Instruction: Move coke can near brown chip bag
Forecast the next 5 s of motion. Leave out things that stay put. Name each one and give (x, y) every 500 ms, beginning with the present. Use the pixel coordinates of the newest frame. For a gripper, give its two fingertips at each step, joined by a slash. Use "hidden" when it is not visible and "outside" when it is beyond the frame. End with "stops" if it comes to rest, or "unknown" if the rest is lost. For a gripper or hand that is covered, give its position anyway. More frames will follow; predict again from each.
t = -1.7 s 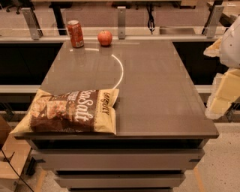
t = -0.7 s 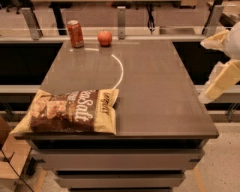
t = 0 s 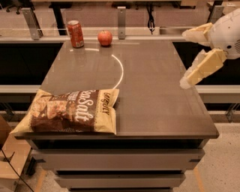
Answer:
robot gripper with yellow fingers: (183, 84)/(184, 35) (167, 78)/(174, 34) (149, 70)/(163, 31) (132, 62)/(150, 27) (114, 53)/(136, 24) (103, 50)/(127, 24) (92, 47)/(117, 24) (81, 45)/(106, 23) (72, 44)/(97, 24) (65, 44)/(88, 27) (62, 44)/(84, 28)

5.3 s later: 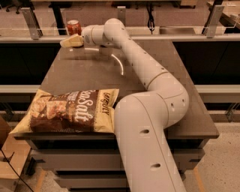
red coke can: (76, 34) (76, 34) (76, 34) (76, 34) (76, 34) (75, 34) (72, 35) (73, 29) (81, 23) (88, 21) (88, 27)
robot gripper with yellow fingers: (61, 44)/(83, 28) (63, 40)/(84, 27) (65, 36)/(85, 25) (64, 36)/(83, 25) (61, 36)/(81, 25) (61, 35)/(77, 26) (64, 33)/(72, 27) (66, 27)/(73, 21) (74, 21)/(80, 13) (82, 20)/(87, 11) (82, 27)/(88, 17)

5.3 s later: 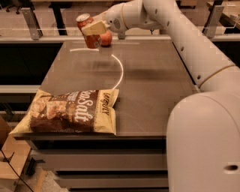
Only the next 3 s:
red coke can: (89, 31) (90, 42) (87, 55) (83, 67) (80, 76) (78, 78) (78, 78)
robot gripper with yellow fingers: (83, 31)/(89, 21) (84, 41)/(90, 31) (81, 54)/(87, 44) (78, 66)/(84, 54) (75, 77)/(81, 64) (76, 82)/(82, 67) (79, 93)/(91, 61)

